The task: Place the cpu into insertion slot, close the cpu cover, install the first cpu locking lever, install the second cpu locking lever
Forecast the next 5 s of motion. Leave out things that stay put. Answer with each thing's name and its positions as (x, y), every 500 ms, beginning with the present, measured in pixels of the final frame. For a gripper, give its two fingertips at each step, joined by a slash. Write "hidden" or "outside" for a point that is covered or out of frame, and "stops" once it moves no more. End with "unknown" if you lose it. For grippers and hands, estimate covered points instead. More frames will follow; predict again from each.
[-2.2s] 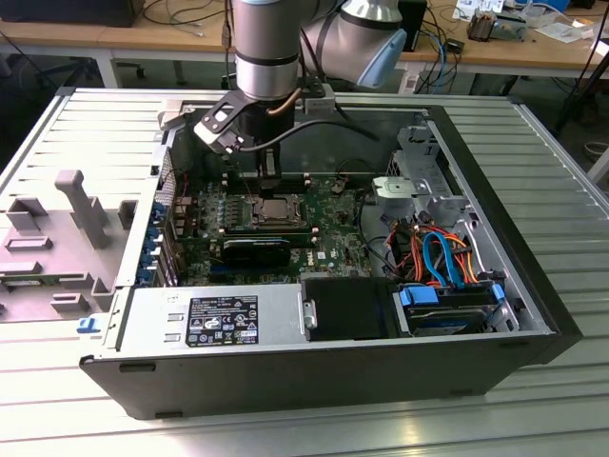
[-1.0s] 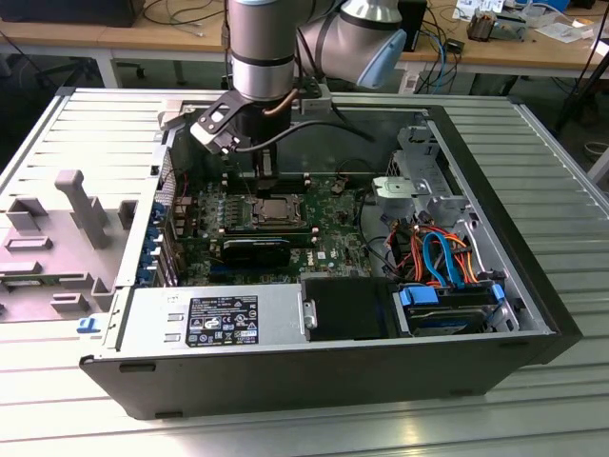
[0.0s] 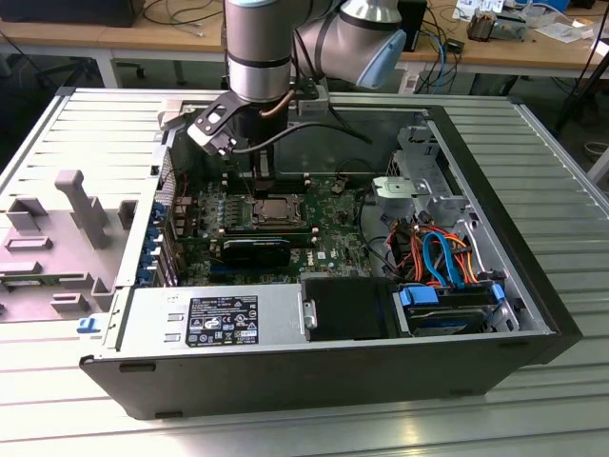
gripper: (261, 198)/(261, 198) (260, 199)/(260, 198) (258, 199)/(258, 199) (257, 199)/(257, 199) (257, 200)/(257, 199) (256, 200)/(256, 200) (255, 200)/(255, 200) (255, 203)/(255, 203) (257, 205)/(257, 205) (260, 208)/(260, 207) (261, 211)/(261, 211)

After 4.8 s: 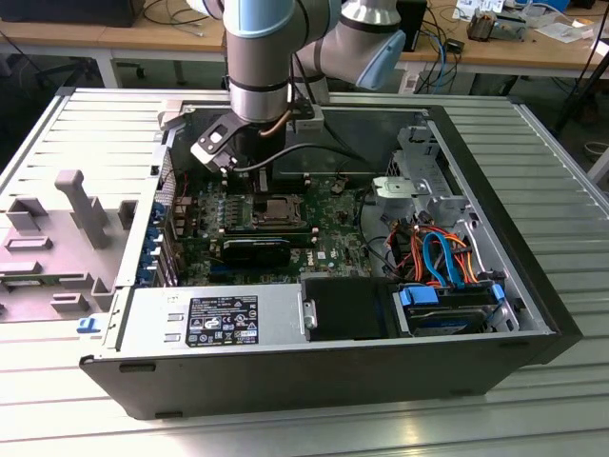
gripper: (260, 210)/(260, 209) (261, 211)/(261, 210) (261, 205)/(261, 204) (270, 204)/(270, 204) (274, 203)/(274, 203) (274, 196)/(274, 196) stops

